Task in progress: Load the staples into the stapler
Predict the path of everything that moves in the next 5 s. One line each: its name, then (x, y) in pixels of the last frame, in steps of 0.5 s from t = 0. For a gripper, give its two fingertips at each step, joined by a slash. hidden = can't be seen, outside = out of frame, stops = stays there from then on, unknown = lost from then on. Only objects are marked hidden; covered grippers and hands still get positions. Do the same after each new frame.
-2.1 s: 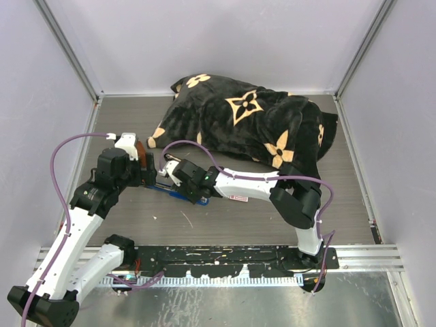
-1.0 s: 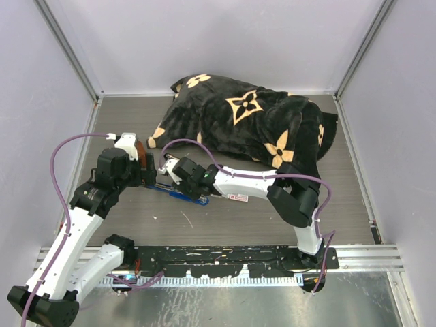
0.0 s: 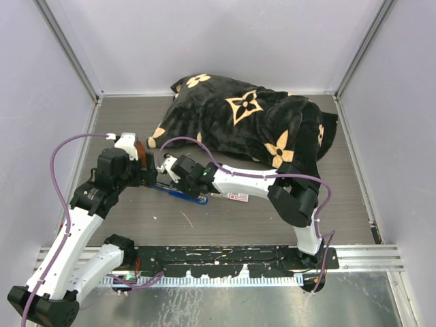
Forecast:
robot's left gripper: (131, 170)/(156, 171) (160, 180)/(180, 178) (181, 190)/(197, 192) (183, 187)/(194, 188) (184, 188)/(194, 190) (184, 188)/(195, 190) (183, 191)/(193, 194) (184, 193)/(194, 195) (185, 192)/(194, 195) (183, 191)/(192, 194) (179, 194)/(187, 196)
robot's right gripper: (188, 194)/(190, 191) (206, 180)/(214, 175) (223, 172)/(233, 168) stops

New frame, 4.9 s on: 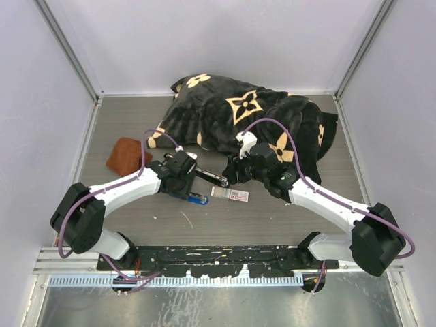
robot's left gripper: (178, 194)/(187, 196) (174, 195)/(187, 196) (176, 195)/(190, 195) (177, 195)/(189, 195) (178, 194)/(187, 195) (178, 193)/(185, 194) (183, 204)/(190, 206) (185, 219)/(191, 223) (181, 218)/(193, 225) (184, 214)/(197, 222) (186, 214)/(196, 220)
robot's right gripper: (223, 173)/(234, 168) (223, 173)/(234, 168) (223, 173)/(234, 168) (223, 173)/(234, 168) (223, 173)/(234, 168) (223, 173)/(234, 168) (223, 173)/(234, 168) (230, 168)/(241, 163) (238, 163)/(251, 160) stops

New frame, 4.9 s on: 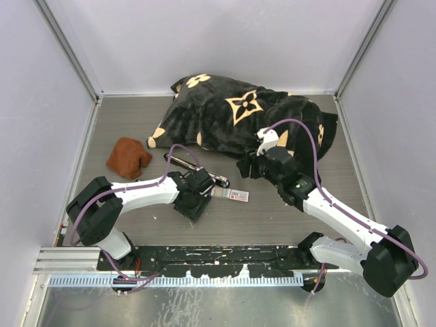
robot's left gripper: (186, 214)/(196, 220) (185, 215)/(195, 221) (185, 215)/(194, 221) (186, 216)/(193, 220) (187, 203)/(194, 206) (186, 185)/(193, 187) stops

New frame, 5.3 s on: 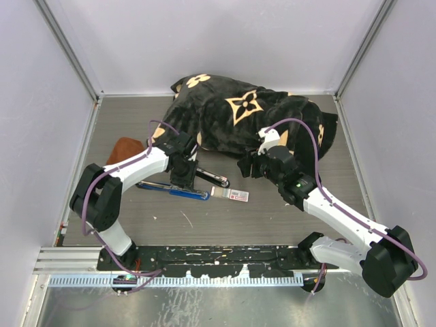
robot's left gripper: (184, 187)/(191, 188) (185, 187)/(192, 189) (185, 188)/(192, 189) (184, 189)/(191, 190) (183, 190)/(190, 192) (182, 194)/(188, 197) (185, 199)/(191, 202) (186, 200)/(192, 203) (189, 199)/(195, 202) stops

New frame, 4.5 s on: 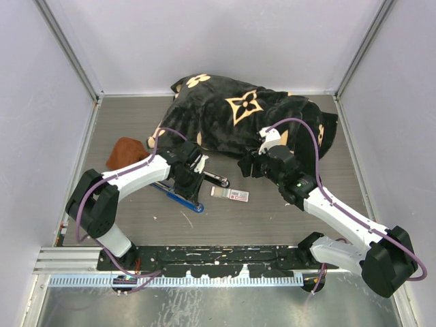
robot's left gripper: (189, 199)/(195, 201) (189, 199)/(195, 202) (189, 199)/(195, 202) (189, 200)/(196, 203) (189, 202)/(195, 205) (188, 204)/(194, 207) (186, 203)/(196, 209) (177, 187)/(195, 195) (146, 170)/(168, 168) (139, 165)/(162, 164) (136, 164)/(159, 164)
robot's right gripper: (239, 162)/(253, 159) (239, 163)/(252, 159) (239, 163)/(252, 159) (239, 163)/(252, 159) (239, 163)/(252, 159) (239, 163)/(252, 159) (239, 163)/(252, 159) (239, 163)/(252, 159) (235, 176)/(246, 172) (217, 190)/(226, 187) (217, 192)/(226, 190)

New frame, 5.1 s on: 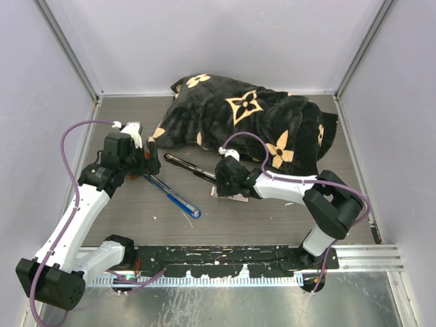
robot's left gripper: (136, 164)/(159, 164) (135, 164)/(159, 164) (135, 164)/(159, 164) (135, 164)/(159, 164) (135, 164)/(159, 164) (151, 165)/(165, 165) (206, 190)/(213, 191) (212, 187)/(217, 187) (212, 187)/(217, 187) (212, 188)/(216, 188) (213, 191)/(216, 190)
robot's right gripper: (218, 191)/(226, 190) (217, 193)/(225, 192) (210, 193)/(218, 192) (214, 195)/(222, 193) (221, 193)/(228, 191) (223, 187)/(228, 186) (233, 187)/(239, 186) stops

